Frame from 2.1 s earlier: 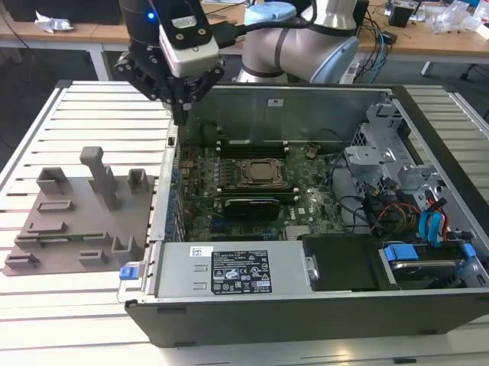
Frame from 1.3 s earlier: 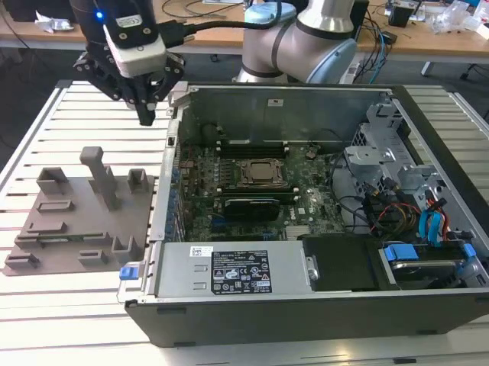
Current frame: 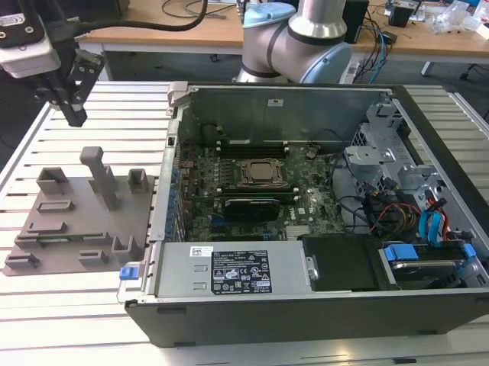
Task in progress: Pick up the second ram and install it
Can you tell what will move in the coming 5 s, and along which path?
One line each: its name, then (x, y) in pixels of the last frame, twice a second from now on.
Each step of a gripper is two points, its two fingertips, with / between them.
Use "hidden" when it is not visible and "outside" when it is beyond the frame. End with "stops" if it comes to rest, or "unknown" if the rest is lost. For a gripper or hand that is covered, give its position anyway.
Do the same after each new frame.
robot gripper: (74, 126)/(81, 124) (50, 135)/(58, 133) (30, 143)/(37, 141) (14, 149)/(21, 146) (7, 152)/(15, 148) (3, 153)/(11, 150) stops

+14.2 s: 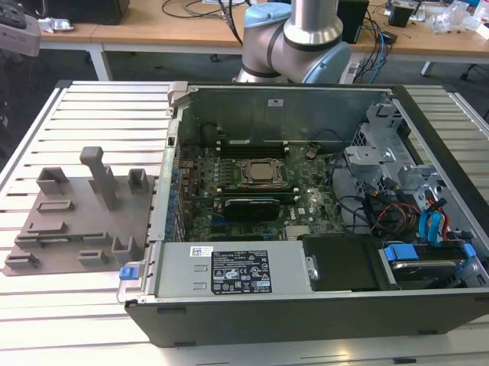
robot gripper: (2, 159)/(12, 145) (5, 163)/(15, 148) (9, 166)/(18, 152) (12, 170)/(21, 155) (16, 173)/(24, 158) (17, 174)/(25, 160) (19, 176)/(27, 162) (20, 178)/(28, 164) (22, 180)/(30, 166) (23, 182)/(31, 168) (25, 185)/(33, 171)

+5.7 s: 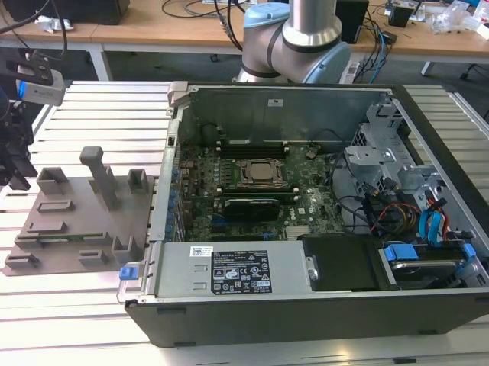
robot gripper: (28, 188)/(36, 175) (30, 191)/(38, 177) (31, 192)/(39, 179) (33, 194)/(41, 181) (35, 196)/(42, 183) (36, 199)/(44, 186) (38, 202)/(46, 188) (41, 205)/(48, 191) (45, 209)/(52, 195) (50, 213)/(56, 200) (56, 220)/(62, 206)

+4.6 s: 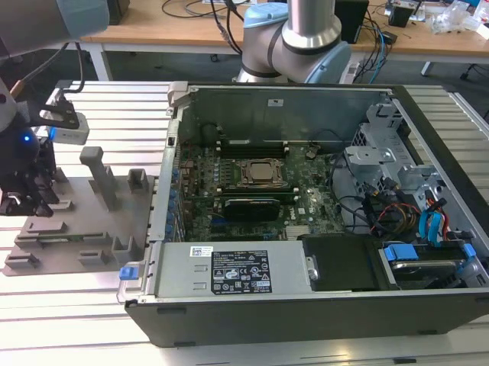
green RAM stick: (61, 239) (61, 239) (61, 239) (61, 239) (61, 239) (61, 239) (61, 239) (60, 237) (58, 233) (57, 230) (54, 226)
robot gripper: (51, 214)/(57, 201) (57, 221)/(63, 208) (63, 228)/(68, 214) (66, 236)/(71, 223) (68, 242)/(72, 229) (69, 245)/(73, 232) (70, 242)/(72, 235) (69, 238)/(70, 234) (66, 234)/(68, 231) (64, 231)/(65, 227) (61, 227)/(63, 223)

